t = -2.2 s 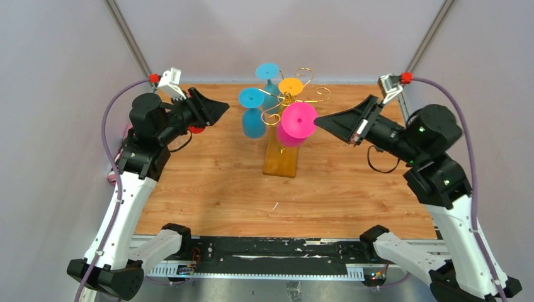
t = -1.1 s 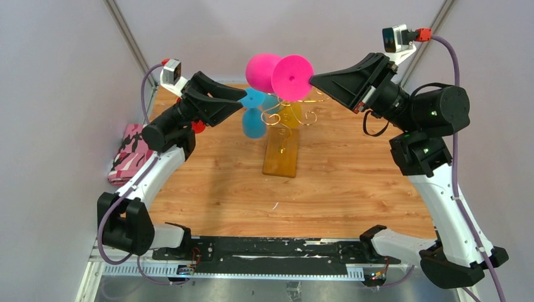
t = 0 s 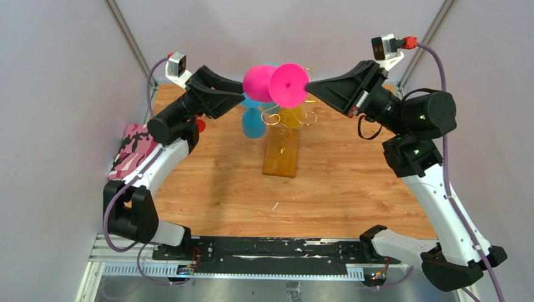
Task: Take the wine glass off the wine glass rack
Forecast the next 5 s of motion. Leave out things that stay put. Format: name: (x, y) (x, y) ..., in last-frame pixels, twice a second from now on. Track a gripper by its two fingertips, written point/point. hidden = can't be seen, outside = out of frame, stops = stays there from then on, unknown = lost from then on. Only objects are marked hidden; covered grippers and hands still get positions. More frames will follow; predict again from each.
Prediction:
pink wine glass: (270, 84) (252, 95) (230, 100) (210, 100) (182, 130) (186, 140) (191, 140) stops
robot's left gripper: (248, 86)/(244, 94) (241, 91)/(236, 100) (221, 113)/(221, 114) (178, 75)/(179, 75) (178, 111)/(178, 110) (192, 127)/(193, 127) (199, 129)/(200, 129) (199, 128)/(200, 128) (189, 120)/(200, 116) (185, 87)/(201, 82) (227, 102)/(236, 94)
robot's right gripper: (307, 83)/(307, 83) (299, 92)/(299, 92) (289, 102)/(289, 102) (316, 106)/(317, 101) (334, 104)/(348, 99) (328, 109)/(344, 106) (327, 109)/(344, 106) (323, 109)/(340, 106) (320, 111)/(338, 108) (314, 105)/(332, 104) (320, 103)/(337, 102)

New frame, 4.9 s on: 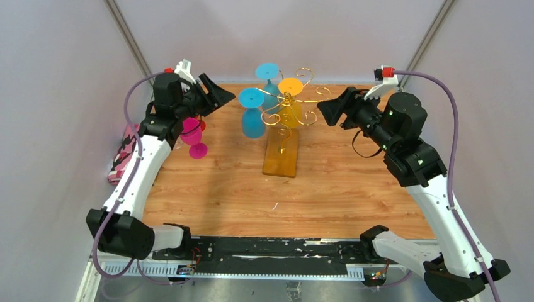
blue wine glass: (253, 115) (256, 116) (255, 115) (256, 115) (255, 114) (256, 107) (257, 109) (254, 108) (256, 101) (261, 107) (237, 115)
robot's left gripper: (224, 101)/(234, 95) (236, 101)/(241, 94) (235, 102)/(239, 95) (246, 103)/(248, 99) (246, 102)/(248, 100) (248, 102)/(248, 101) (247, 100)/(247, 100) (241, 98)/(241, 97) (245, 86)/(245, 86) (253, 99)/(253, 99) (230, 110)/(230, 109)
robot's right gripper: (319, 102)/(337, 102) (321, 104)/(337, 104) (318, 107)/(333, 106) (320, 106)/(334, 106) (320, 107)/(334, 107) (319, 108)/(332, 108) (317, 109)/(331, 109) (317, 109)/(330, 109) (317, 110)/(330, 111) (318, 111)/(331, 112) (317, 115)/(329, 115)

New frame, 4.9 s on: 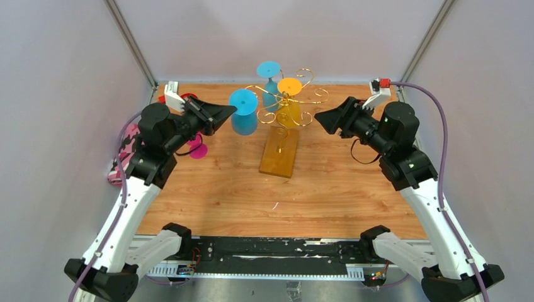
blue wine glass: (244, 114) (180, 123) (146, 101) (232, 61) (264, 75) (276, 109) (284, 105) (301, 101) (312, 106) (334, 100) (383, 55)
robot's left gripper: (235, 107)/(235, 107) (177, 125)/(177, 125) (150, 107)/(151, 107) (226, 69)/(226, 69) (225, 114)/(224, 115) (233, 141)/(232, 142) (240, 135)/(239, 136) (249, 116)/(248, 117) (262, 94)/(256, 104) (256, 55)/(255, 55) (226, 54)/(226, 54)
robot's right gripper: (316, 114)/(328, 115) (316, 116)/(328, 117) (312, 117)/(325, 117) (313, 119)/(326, 112) (311, 112)/(320, 94) (319, 109)/(324, 80) (307, 99)/(304, 79) (321, 109)/(319, 101) (323, 115)/(323, 115) (342, 106)/(342, 106) (385, 46)/(385, 46)

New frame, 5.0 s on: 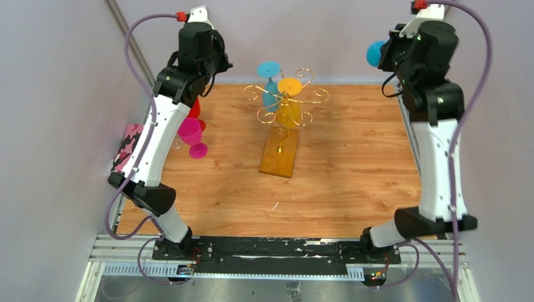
blue wine glass: (385, 54) (391, 98) (382, 108) stops
light blue wine glass: (270, 88) (270, 88) (270, 88) (270, 88) (270, 88) (270, 88) (270, 88) (270, 88) (281, 87) (277, 87) (271, 87)
yellow wine glass: (289, 104) (289, 104) (289, 104) (289, 104) (289, 104) (289, 104) (289, 104) (289, 104) (300, 108) (296, 104) (289, 104)
robot's left gripper: (225, 55)/(225, 55) (212, 80)/(212, 80) (216, 86)/(216, 85) (217, 86)/(217, 86) (214, 85)/(218, 84) (220, 67)/(227, 63) (250, 60)/(250, 55) (256, 67)/(256, 63) (262, 73)/(263, 69) (260, 71)/(262, 66) (261, 70)/(262, 64)
robot's right gripper: (385, 47)/(385, 47) (385, 90)/(385, 90) (376, 99)/(376, 99) (372, 100)/(376, 101) (372, 86)/(382, 87) (389, 78)/(402, 81) (387, 74)/(401, 77) (383, 72)/(396, 75) stops

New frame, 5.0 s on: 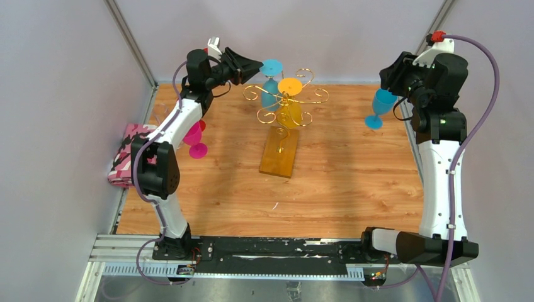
light blue wine glass: (270, 87) (268, 87) (273, 88) (276, 87) (277, 86) (281, 84) (279, 87) (273, 94) (259, 87) (257, 51) (279, 48)
robot's left gripper: (261, 69)/(262, 64) (266, 67)/(267, 63) (266, 69)/(267, 66) (267, 69)/(268, 65) (271, 68)/(271, 65) (272, 68)/(272, 67) (272, 68)/(272, 68) (268, 76)/(268, 76) (250, 70)/(251, 69) (246, 35)/(246, 35) (258, 39)/(258, 39)
robot's right gripper: (381, 71)/(393, 73) (380, 71)/(393, 73) (380, 72)/(393, 74) (378, 72)/(390, 74) (378, 71)/(390, 72) (379, 70)/(391, 72) (377, 70)/(389, 72) (375, 70)/(387, 71) (373, 70)/(386, 72) (370, 72)/(382, 74) (352, 74)/(362, 71)

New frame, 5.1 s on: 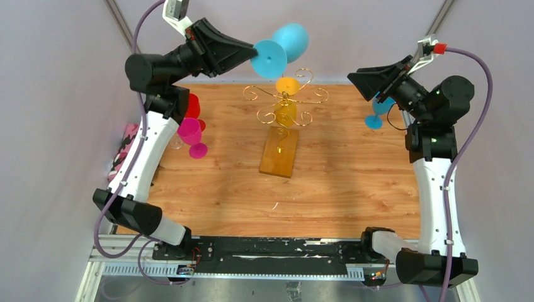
light blue wine glass: (283, 48) (294, 82) (296, 90) (295, 94) (308, 96) (327, 97) (363, 98) (389, 118) (384, 148) (386, 147) (383, 140)
robot's left gripper: (257, 48)/(256, 48) (261, 95)/(260, 96) (259, 97)/(258, 98) (258, 93)/(257, 94) (267, 79)/(261, 86) (273, 82)/(265, 91) (257, 50)/(253, 53) (251, 52)/(251, 52) (229, 79)/(230, 79) stops
robot's right gripper: (349, 74)/(357, 69) (346, 73)/(345, 63) (327, 88)/(322, 78) (313, 95)/(310, 91) (315, 108)/(314, 104) (320, 109)/(320, 109) (359, 103)/(359, 103) (382, 128)/(382, 128) (375, 148)/(375, 148) (376, 139)/(376, 139) (375, 134)/(377, 135)

